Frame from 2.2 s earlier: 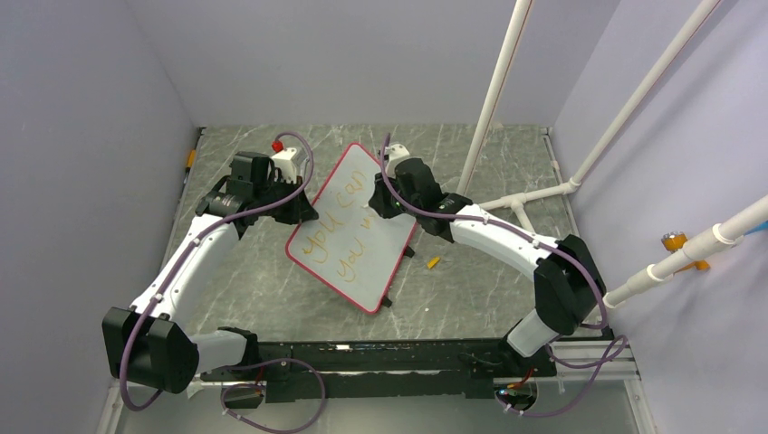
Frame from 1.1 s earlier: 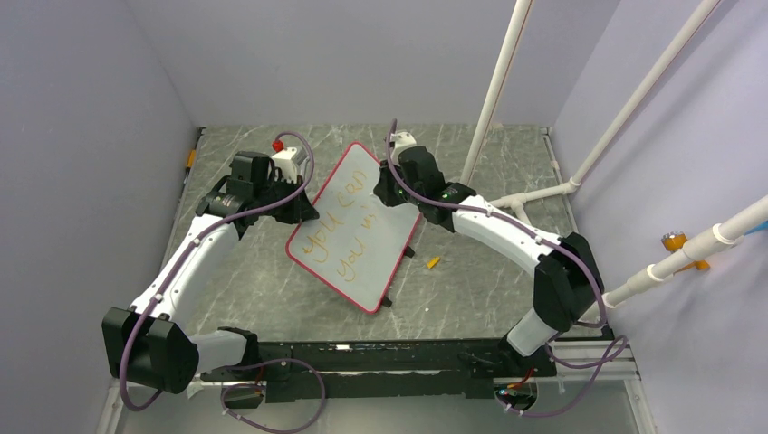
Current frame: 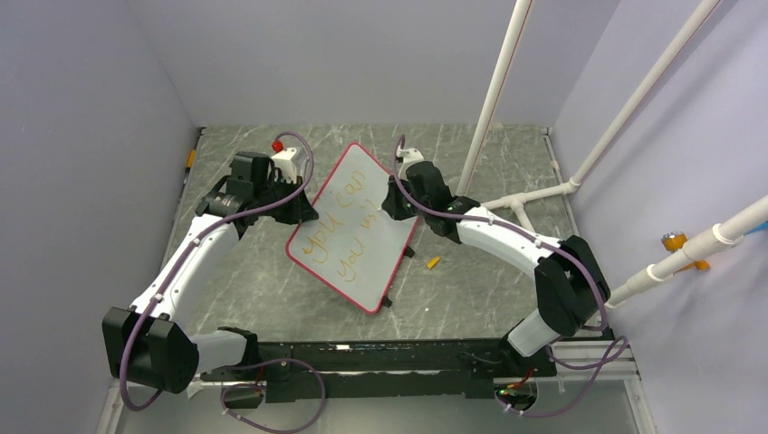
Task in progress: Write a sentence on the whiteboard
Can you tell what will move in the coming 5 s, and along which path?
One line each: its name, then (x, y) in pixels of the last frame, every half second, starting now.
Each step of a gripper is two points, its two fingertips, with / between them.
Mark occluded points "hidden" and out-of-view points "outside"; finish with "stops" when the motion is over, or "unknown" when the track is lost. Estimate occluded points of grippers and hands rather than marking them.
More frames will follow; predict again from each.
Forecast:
white marker pen: (391, 206) (395, 206) (394, 199) (395, 191) (391, 188) (389, 188) (390, 189) (393, 193) (397, 198) (403, 194) (411, 182)
robot's right gripper: (383, 206)/(386, 205) (387, 206)/(390, 206) (387, 199)/(390, 198) (388, 190)/(390, 189) (384, 187)/(386, 186) (380, 188)/(382, 188) (380, 189)/(383, 189) (386, 197)/(389, 197) (390, 201)/(392, 200) (391, 199)/(393, 198) (390, 192)/(392, 191)

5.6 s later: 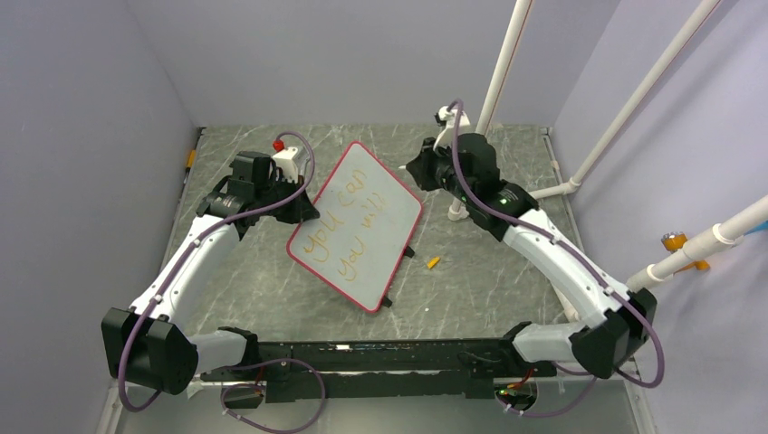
white marker pen: (421, 168) (430, 182) (434, 190) (434, 196) (433, 198) (431, 198) (431, 197) (433, 195) (449, 183) (488, 182) (514, 179)
robot's left gripper: (315, 213)/(316, 213) (315, 213)/(315, 213) (312, 215)/(314, 216) (306, 217)/(311, 218) (303, 217)/(310, 219) (300, 216)/(312, 219) (293, 214)/(316, 220) (280, 206)/(312, 215) (310, 210)/(335, 230) (373, 238)/(388, 257) (405, 245)/(419, 263)
robot's right gripper: (410, 165)/(412, 164) (420, 177)/(423, 177) (425, 189)/(427, 189) (424, 193)/(426, 193) (421, 194)/(424, 194) (420, 194)/(422, 194) (420, 193)/(422, 193) (422, 191)/(424, 191) (435, 177)/(438, 177) (473, 175)/(476, 174) (499, 169)/(503, 169)

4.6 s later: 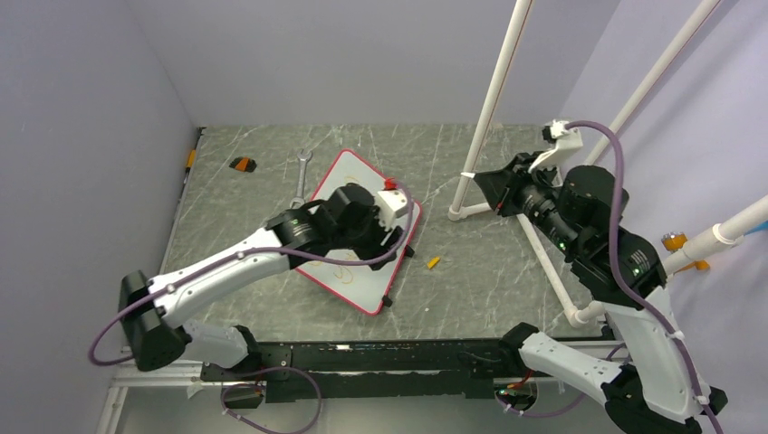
white marker pen: (493, 182) (517, 178) (536, 173) (542, 172) (545, 171) (540, 171) (530, 169) (509, 166) (488, 163) (456, 177) (432, 203)
yellow marker cap: (433, 261) hidden hidden hidden hidden hidden (423, 254) (387, 226) (353, 200) (364, 206) (376, 223)
robot's left gripper: (380, 238)/(395, 256) (408, 245)/(422, 264) (422, 252)/(435, 270) (427, 257)/(438, 273) (430, 261)/(436, 269) (431, 269)/(431, 269) (431, 260)/(431, 260) (398, 216)/(398, 216) (355, 199)/(355, 199) (363, 210)/(363, 210) (374, 228)/(374, 228)
robot's right gripper: (479, 174)/(482, 174) (501, 168)/(505, 168) (519, 159)/(522, 159) (524, 157)/(527, 156) (525, 157)/(528, 156) (518, 160)/(522, 159) (512, 157)/(515, 156) (492, 153)/(495, 152) (471, 154)/(474, 154) (439, 172)/(442, 172) (418, 201)/(420, 200)

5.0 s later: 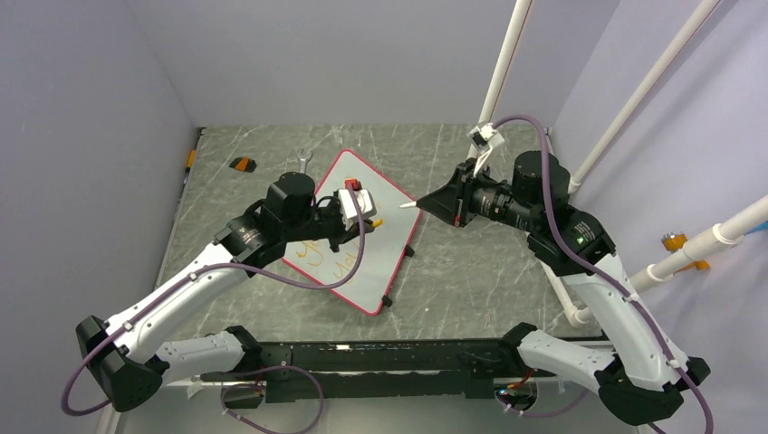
white marker pen: (432, 203) (424, 208) (420, 211) (414, 217) (413, 217) (411, 217) (409, 217) (407, 219) (404, 222) stops
yellow marker cap: (376, 223) (377, 228) (377, 230) (377, 230) (377, 229) (377, 229) (375, 229) (375, 231) (376, 234) stops
robot's left gripper: (373, 227)/(373, 227) (375, 232)/(375, 232) (375, 234)/(375, 234) (375, 234)/(375, 234) (374, 233)/(374, 233) (374, 233)/(374, 233) (373, 234)/(373, 234) (372, 235)/(372, 235) (372, 237)/(372, 237) (373, 238)/(373, 238) (373, 243)/(373, 243)
robot's right gripper: (419, 200)/(421, 199) (409, 209)/(411, 208) (406, 209)/(408, 208) (401, 218)/(403, 217) (401, 219)/(403, 217) (400, 219)/(401, 218) (397, 219)/(399, 217) (395, 220)/(396, 219) (391, 226)/(393, 224) (391, 227)/(392, 225) (387, 231)/(389, 230)

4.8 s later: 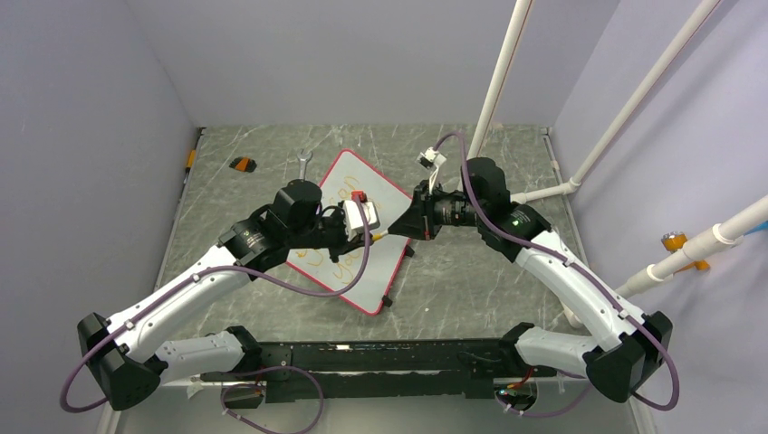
white marker pen: (402, 225) (399, 230) (399, 238) (397, 250) (395, 252) (395, 248) (395, 244) (409, 256) (425, 269) stops
yellow marker cap: (376, 237) (376, 242) (378, 253) (379, 267) (379, 271) (382, 266) (384, 262) (401, 276) (420, 291) (427, 298) (428, 299)
robot's left gripper: (373, 241)/(373, 241) (373, 247)/(373, 247) (375, 253)/(375, 253) (377, 280)/(377, 280) (374, 256)/(374, 256) (378, 219)/(378, 219) (365, 195)/(378, 220) (332, 176)/(360, 204) (297, 169)/(332, 187) (289, 169)/(326, 185) (289, 170)/(326, 186)
robot's right gripper: (389, 229)/(390, 228) (386, 234)/(387, 233) (385, 240)/(386, 239) (381, 264)/(381, 262) (378, 245)/(379, 243) (366, 251)/(368, 250) (386, 248)/(388, 247) (420, 253)/(422, 252) (432, 282)/(435, 282) (425, 280)/(428, 280) (427, 278)/(432, 278)

